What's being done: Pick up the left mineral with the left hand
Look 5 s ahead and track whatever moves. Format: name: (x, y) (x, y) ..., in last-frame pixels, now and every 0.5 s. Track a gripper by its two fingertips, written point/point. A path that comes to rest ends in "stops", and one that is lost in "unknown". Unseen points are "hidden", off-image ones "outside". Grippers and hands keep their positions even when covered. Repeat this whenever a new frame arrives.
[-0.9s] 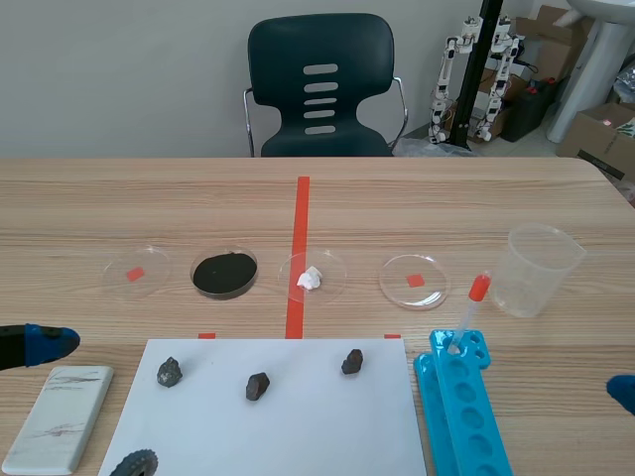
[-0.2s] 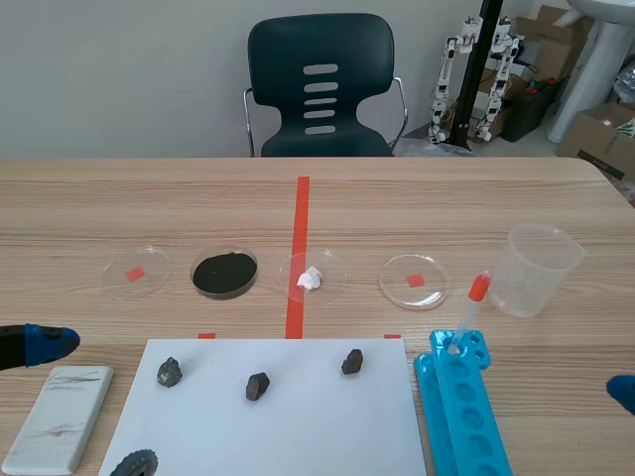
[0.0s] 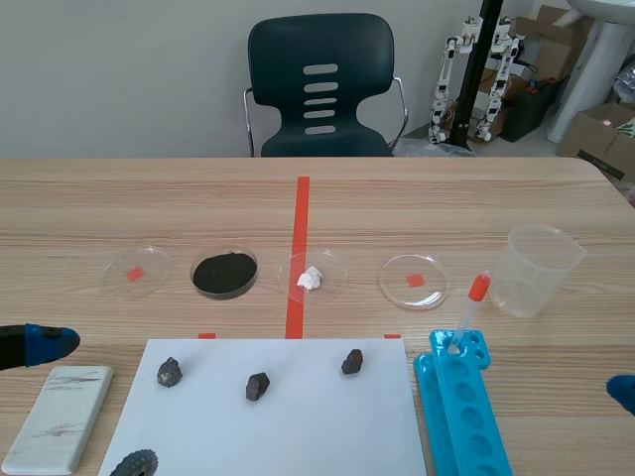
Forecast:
dark gray speckled mineral: (170, 373) (170, 373) (170, 373) (170, 373) (170, 373) (170, 373) (170, 373) hidden hidden (193, 283) (189, 315)
robot's left gripper: (71, 348)/(139, 448) (93, 373)/(163, 452) (144, 344)/(234, 357) (126, 384)/(215, 381) (135, 364)/(222, 364) (135, 374)/(209, 374) (166, 370)/(196, 370) (172, 370)/(190, 370) (173, 364)/(191, 364) (170, 280)/(190, 283) (178, 303)/(199, 318)

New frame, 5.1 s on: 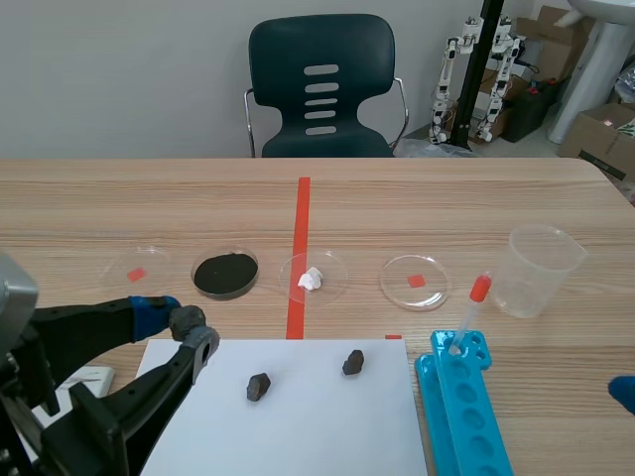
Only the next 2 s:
dark gray speckled mineral: (188, 323) (188, 344) stops
robot's left gripper: (175, 317)/(196, 333) (175, 334)/(197, 353) stops

